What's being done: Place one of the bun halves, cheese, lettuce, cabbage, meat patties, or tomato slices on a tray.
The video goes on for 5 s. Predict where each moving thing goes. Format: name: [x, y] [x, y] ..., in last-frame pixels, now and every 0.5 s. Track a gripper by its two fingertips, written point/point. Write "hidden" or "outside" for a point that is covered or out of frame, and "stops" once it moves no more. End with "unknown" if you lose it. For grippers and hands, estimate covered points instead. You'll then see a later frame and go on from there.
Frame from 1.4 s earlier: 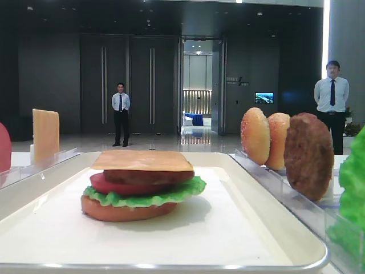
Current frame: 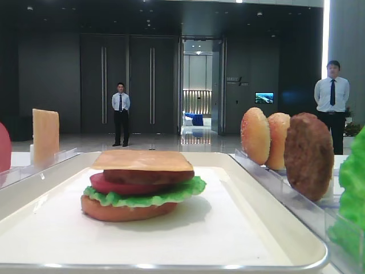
sesame top bun half: [255, 135] [255, 135] [255, 135] [255, 135] [255, 135] [255, 135] [255, 135] [255, 135] [255, 119] [238, 92] [202, 63]
black robot gripper: outside outside outside outside outside [241, 74]/[276, 76] [235, 94]/[269, 97] [233, 115]/[266, 119] [239, 107]/[264, 108] [226, 77]/[247, 76] [189, 43]/[212, 41]

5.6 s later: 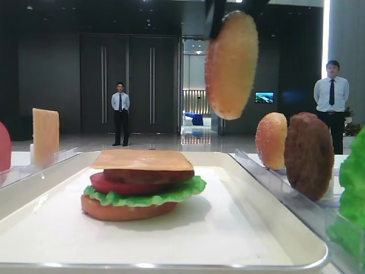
sesame top bun half: [232, 66] [101, 19] [107, 66] [112, 101] [114, 105] [117, 109] [119, 113] [129, 121] [146, 133] [153, 145] [153, 145]
black robot gripper: [211, 39]/[249, 33] outside outside [107, 67]/[137, 81] [109, 71]/[140, 85] [111, 75]/[143, 88] [112, 77]/[146, 92] [118, 83]/[162, 105] [135, 99]/[188, 124] [153, 99]/[205, 125] [187, 62]/[238, 83]

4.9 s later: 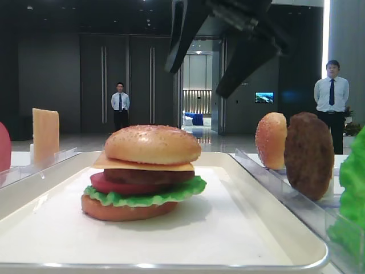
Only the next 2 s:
black robot gripper: [170, 71]/[221, 96] [242, 33]/[292, 43] outside outside outside

